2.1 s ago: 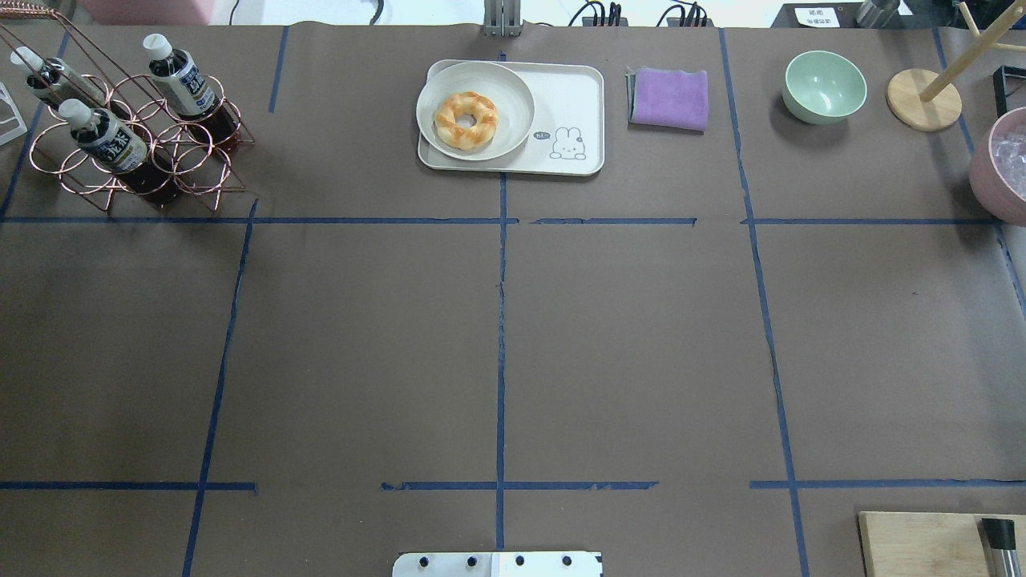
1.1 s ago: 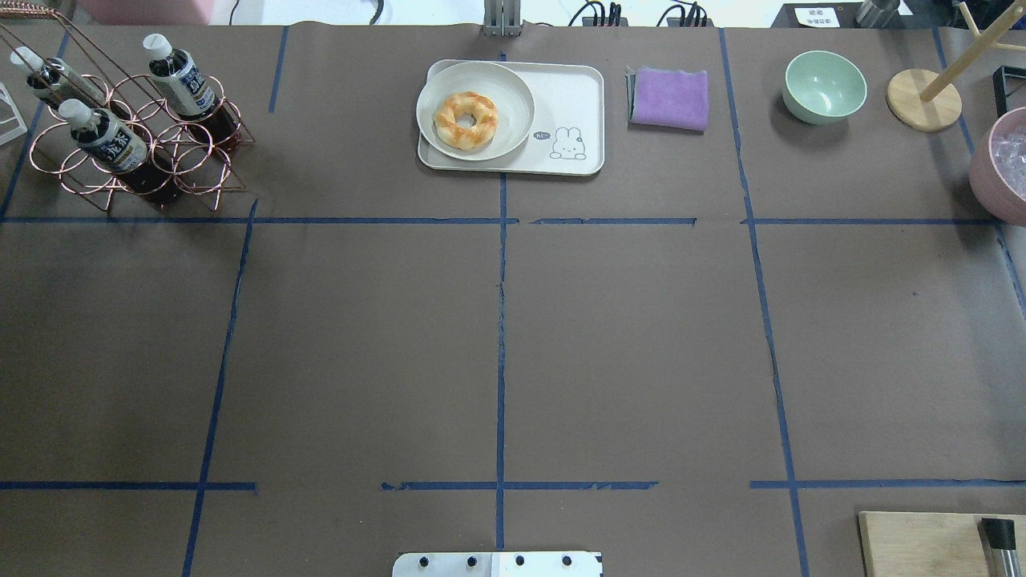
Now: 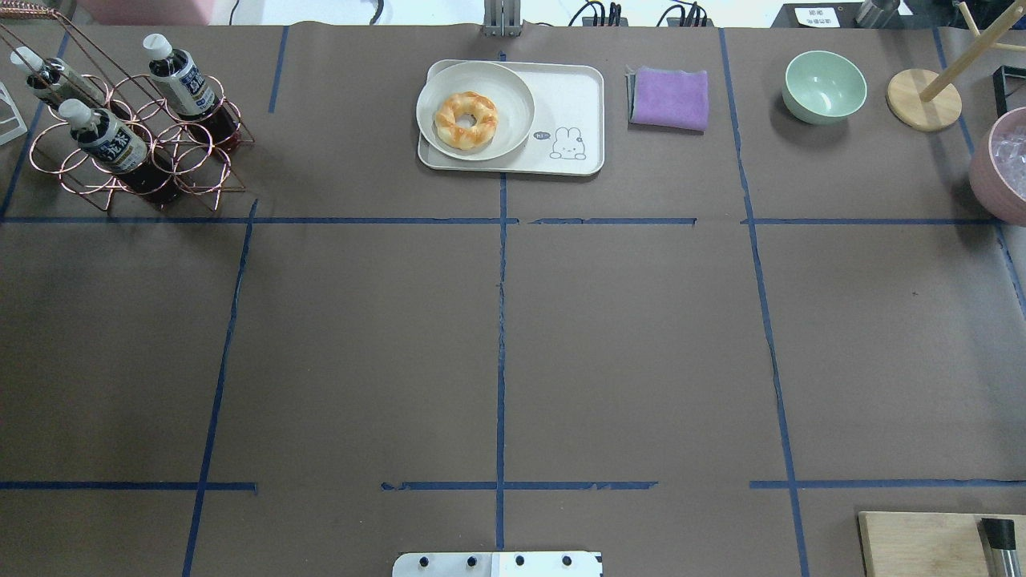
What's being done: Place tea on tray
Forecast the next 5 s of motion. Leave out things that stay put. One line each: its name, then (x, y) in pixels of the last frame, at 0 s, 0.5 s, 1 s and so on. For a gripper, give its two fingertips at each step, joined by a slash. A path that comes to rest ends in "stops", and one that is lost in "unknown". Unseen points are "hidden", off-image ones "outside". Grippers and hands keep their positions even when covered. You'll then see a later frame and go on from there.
robot's left gripper: outside outside outside outside outside/(53, 115) (26, 125)/(92, 130) (45, 113)/(109, 119) (54, 112)/(112, 118) (73, 112)/(103, 115) (76, 107)/(100, 110) (67, 94)/(92, 97)

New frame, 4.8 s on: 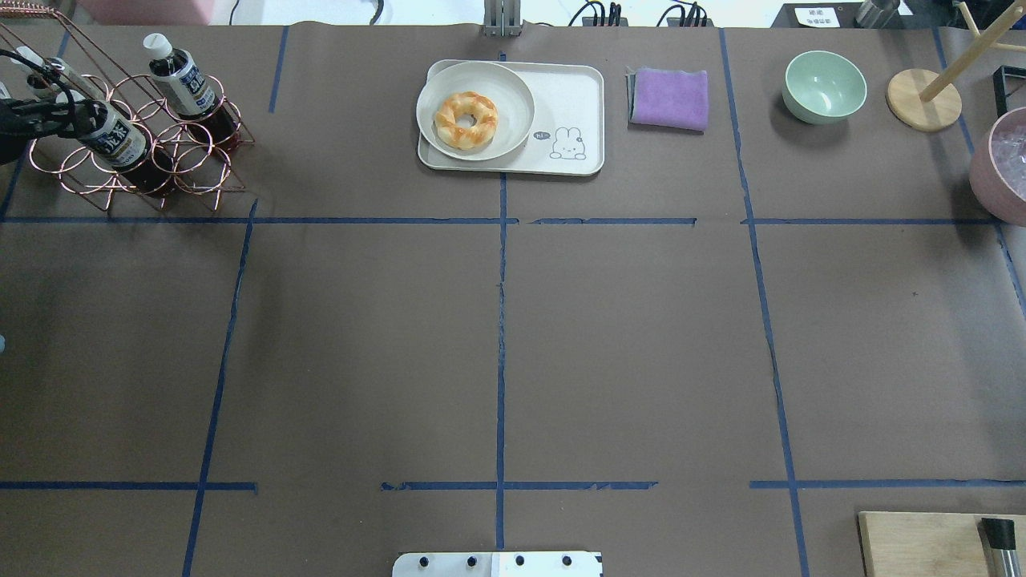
dark tea bottle with white cap: (120, 147) (110, 134) (89, 114) (66, 100) (55, 110) (109, 132) (283, 191) (457, 260) (478, 278) (502, 288) (508, 292)
robot's left gripper: (73, 102)/(97, 104) (62, 86)/(87, 89) (31, 61)/(57, 63) outside/(16, 37) outside (80, 62)/(113, 65) (302, 164)/(333, 166) (430, 213)/(459, 215) (459, 242)/(487, 244) (486, 251)/(513, 252) (490, 251)/(517, 253)

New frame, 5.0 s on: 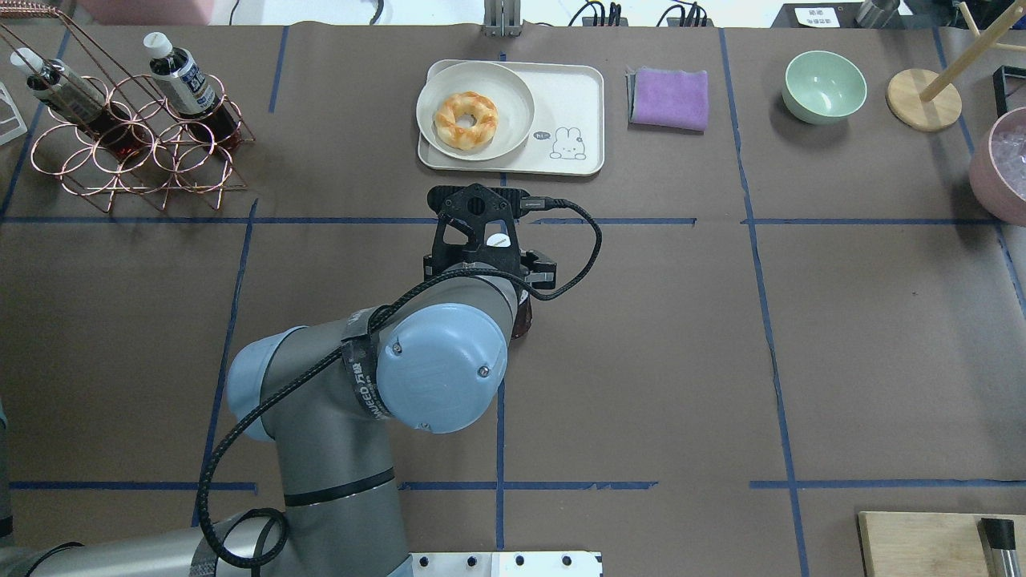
robot's left gripper: (491, 251)/(517, 253) (481, 249)/(529, 252) (461, 229)/(538, 234) (338, 190)/(415, 200) (143, 180)/(223, 195) outside outside outside stops
robot's right gripper: outside outside outside outside (904, 132)/(969, 138) (750, 147)/(828, 156) (660, 167)/(741, 178) (578, 178)/(661, 189) (512, 208)/(593, 216) (467, 239)/(544, 242) (473, 247)/(548, 249)

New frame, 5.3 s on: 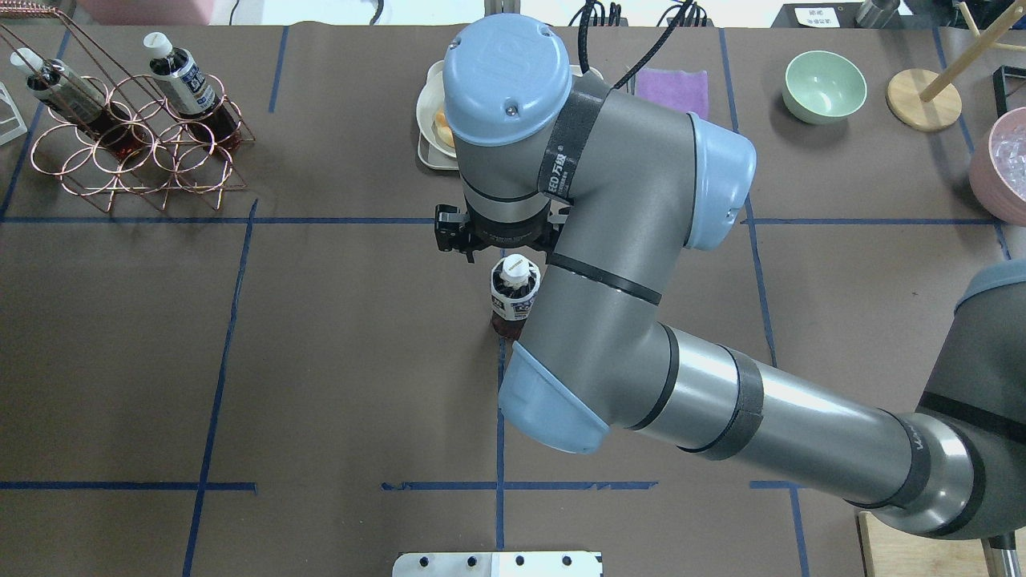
dark tea bottle with white cap: (515, 297) (515, 297) (515, 297) (516, 293) (518, 261) (561, 175) (579, 103) (577, 74) (582, 71) (579, 80) (577, 82)
robot's right gripper: (477, 255)/(548, 256) (492, 268)/(548, 268) (501, 272)/(544, 272) (505, 270)/(532, 270) (521, 209)/(550, 211) (582, 113)/(611, 116) (580, 60)/(606, 63) (580, 31)/(605, 33) (583, 26)/(607, 28) (580, 40)/(604, 42) (579, 44)/(602, 45)

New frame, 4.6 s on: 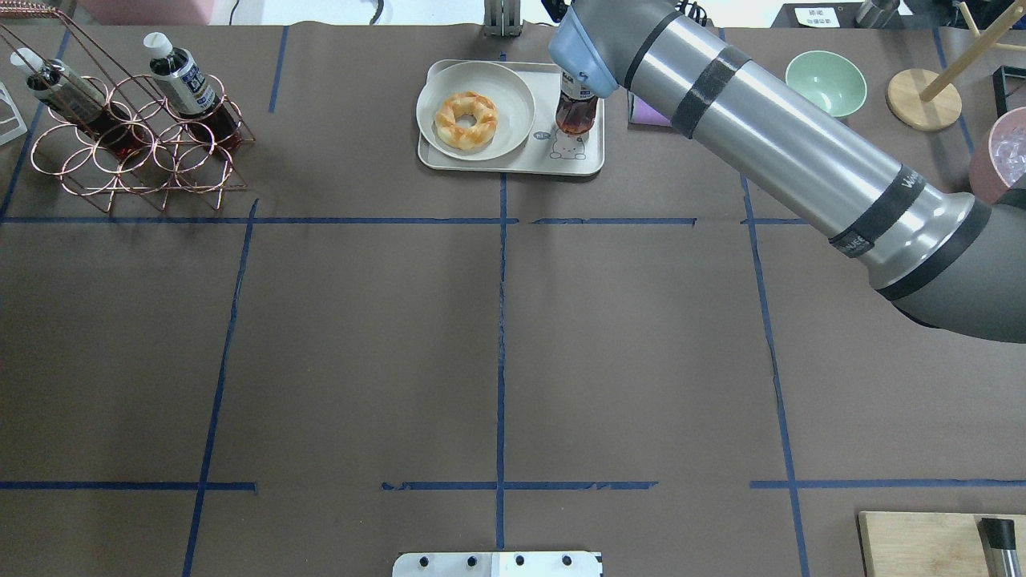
robot's right gripper: (580, 42)/(603, 44) (578, 44)/(601, 45) (578, 44)/(601, 45) (571, 43)/(611, 43) (560, 33)/(623, 33) (649, 30)/(714, 36) (882, 138)/(947, 127) outside outside outside outside

